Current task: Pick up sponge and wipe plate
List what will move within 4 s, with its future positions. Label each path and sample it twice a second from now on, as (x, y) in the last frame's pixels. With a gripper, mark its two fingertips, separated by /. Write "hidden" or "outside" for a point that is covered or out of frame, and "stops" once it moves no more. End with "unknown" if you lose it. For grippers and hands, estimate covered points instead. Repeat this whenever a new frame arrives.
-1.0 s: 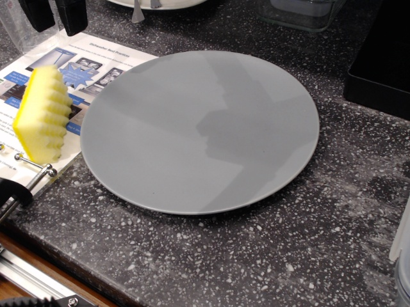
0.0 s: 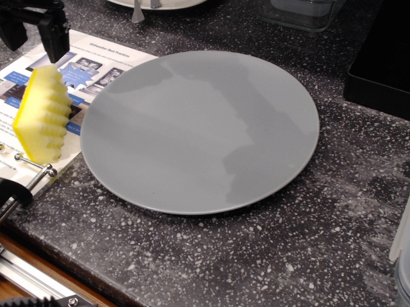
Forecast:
yellow sponge: (42, 114) (42, 115) (42, 115) (47, 114) (74, 108) (100, 102) (123, 113) (136, 113) (186, 119)
black robot gripper: (16, 48)/(57, 60) (17, 67)/(57, 76) (19, 87)/(57, 92) (26, 100)/(61, 102) (56, 90)/(86, 92) (86, 79)/(110, 82) (110, 92)/(133, 93) (129, 93)/(152, 94) (179, 99)/(204, 100)

